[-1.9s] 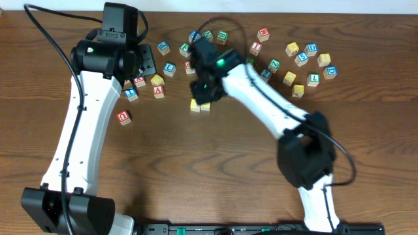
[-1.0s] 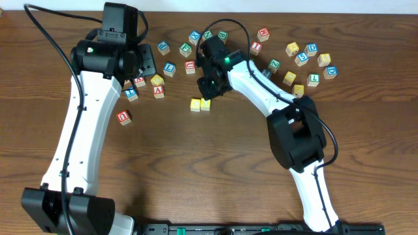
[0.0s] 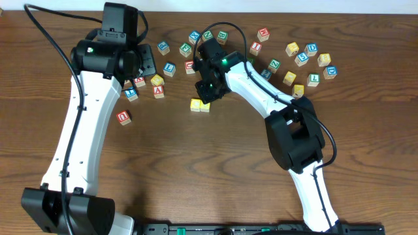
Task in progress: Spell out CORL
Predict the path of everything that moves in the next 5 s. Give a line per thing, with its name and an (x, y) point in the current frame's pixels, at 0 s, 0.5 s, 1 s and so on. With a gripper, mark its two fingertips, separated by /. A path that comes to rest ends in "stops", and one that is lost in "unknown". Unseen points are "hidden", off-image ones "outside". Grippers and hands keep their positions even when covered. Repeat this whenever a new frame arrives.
robot's right gripper: (205, 97)/(205, 97) (205, 97)/(205, 97) (212, 76)/(214, 75) (240, 46)/(253, 44) (268, 35)/(287, 37) (253, 42)/(270, 44) (243, 49)/(258, 50) (243, 52)/(259, 52) (244, 59)/(257, 61) (245, 62)/(254, 64) (246, 64)/(252, 65)

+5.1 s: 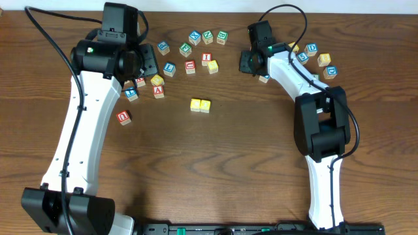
green R block: hidden (246, 87) (233, 97) (220, 106) (217, 108) stops
robot's right gripper: (246, 66)/(252, 67) (243, 89)/(249, 90) (226, 104)/(232, 104) (215, 110)/(222, 110) (212, 112)/(220, 112) (211, 112)/(220, 112) (210, 101)/(219, 101) (220, 96)/(223, 96) (223, 102)/(224, 102) (223, 104)/(224, 104) (222, 106)/(222, 106)

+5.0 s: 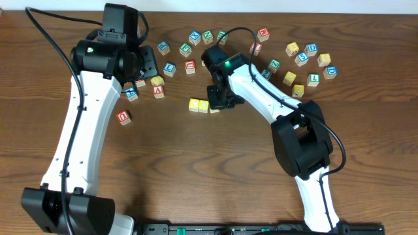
robot's left gripper: (133, 69)/(152, 65) (133, 69)/(152, 65) (133, 69)/(152, 65) (134, 69)/(151, 66) (154, 94)/(155, 94) (166, 102)/(167, 102) (175, 105)/(176, 105) (184, 105)/(185, 105) (190, 107)/(190, 107) stops
robot's right gripper: (222, 106)/(222, 106) (221, 107)/(221, 107) (218, 108)/(219, 108) (221, 102)/(223, 102) (245, 89)/(247, 89) (244, 90)/(247, 90) (243, 90)/(247, 90) (244, 92)/(248, 92) (243, 92)/(249, 92) (238, 95)/(241, 96) (228, 105)/(230, 105)

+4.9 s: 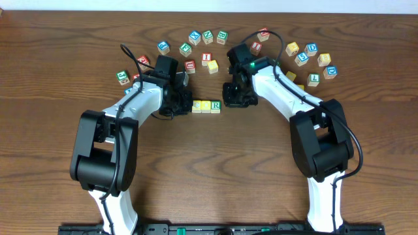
robot's left gripper: (189, 109)/(190, 109) (189, 109)/(190, 109) (189, 109)/(190, 109) (185, 109)/(186, 109) (157, 88)/(158, 88) (137, 83)/(144, 83) (137, 86)/(146, 85) (139, 88)/(148, 87) (139, 83)/(148, 82) (138, 52)/(159, 51) (157, 61)/(175, 63)
robot's right gripper: (229, 105)/(232, 105) (221, 108)/(224, 108) (221, 106)/(223, 106) (223, 108)/(224, 108) (245, 79)/(259, 81) (262, 70)/(292, 76) (263, 72)/(292, 78) stops

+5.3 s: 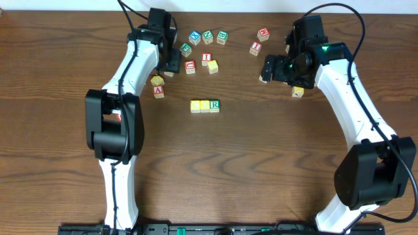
robot's left gripper: (160, 64)/(176, 66) (164, 65)/(178, 67) (166, 66)/(177, 68) (167, 72)/(176, 73) (167, 69)/(176, 70) (168, 69)/(175, 70) (167, 63)/(175, 63) (208, 83)/(217, 83) (225, 94)/(233, 94) (224, 104)/(232, 105) (225, 106)/(232, 107)
robot's right gripper: (263, 73)/(292, 79) (263, 73)/(292, 79) (262, 74)/(291, 79) (262, 75)/(291, 81) (262, 76)/(292, 81) (262, 76)/(292, 82) (262, 75)/(292, 81) (276, 73)/(306, 81) (285, 76)/(315, 84) stops

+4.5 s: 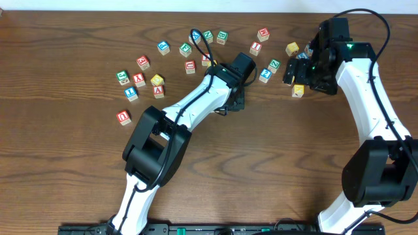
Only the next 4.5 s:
robot's left gripper: (224, 104)/(232, 105) (225, 106)/(232, 107) (225, 107)/(234, 107) (222, 98)/(233, 98) (178, 63)/(190, 62) (150, 62)/(159, 59) stops
robot's right gripper: (285, 78)/(315, 85) (285, 78)/(315, 85) (285, 77)/(315, 85) (285, 76)/(315, 84) (276, 76)/(303, 82) (256, 98)/(260, 98) (239, 107)/(239, 107) (238, 114)/(238, 114) (234, 112)/(235, 112) (233, 111)/(233, 111)

